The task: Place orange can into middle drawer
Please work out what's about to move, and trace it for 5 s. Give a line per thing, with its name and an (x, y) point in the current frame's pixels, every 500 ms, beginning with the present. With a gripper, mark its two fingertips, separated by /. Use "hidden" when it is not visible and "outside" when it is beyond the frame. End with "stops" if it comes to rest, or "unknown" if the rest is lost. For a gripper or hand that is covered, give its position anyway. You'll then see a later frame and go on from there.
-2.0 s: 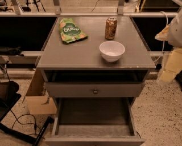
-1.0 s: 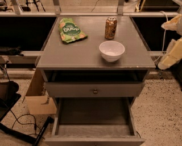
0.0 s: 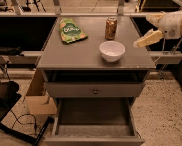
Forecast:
orange soda can: (111, 28) (111, 28) (111, 28) (111, 28) (111, 28) (111, 28) (111, 28) (112, 27) (112, 27) (112, 26) (119, 21)
robot gripper: (134, 45)/(146, 17) (131, 43)/(145, 17) (126, 38)/(142, 15) (116, 28)/(134, 8) (107, 23)/(127, 8) (105, 23)/(124, 9) (106, 25)/(123, 12) (108, 22)/(116, 16) (109, 21)/(115, 16) (109, 21)/(115, 16) (115, 15)/(120, 11)

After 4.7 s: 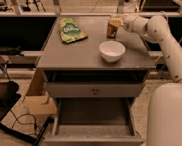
orange soda can: (113, 26) (122, 18) (132, 10) (139, 15) (138, 30) (141, 54) (151, 71) (153, 82) (139, 94) (132, 101) (124, 107)
robot gripper: (109, 21)/(115, 17) (118, 12)/(123, 8) (127, 3)/(132, 0) (134, 8)/(140, 1) (134, 25)/(142, 14) (137, 50)/(147, 37) (148, 68)/(158, 55) (150, 80)/(159, 68) (136, 94)/(142, 81) (128, 101)/(134, 89) (121, 108)/(126, 97)

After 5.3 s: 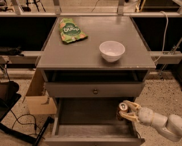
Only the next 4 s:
orange soda can: (122, 112) (122, 115) (121, 119) (121, 119) (121, 119) (121, 119) (121, 121) stops
robot gripper: (119, 113)/(124, 101) (119, 116)/(123, 106) (119, 119)/(123, 109) (119, 119)/(123, 109) (119, 119)/(123, 109) (120, 122)/(125, 107) (121, 129)/(129, 103) (129, 134)/(133, 105) (148, 145)/(144, 110)

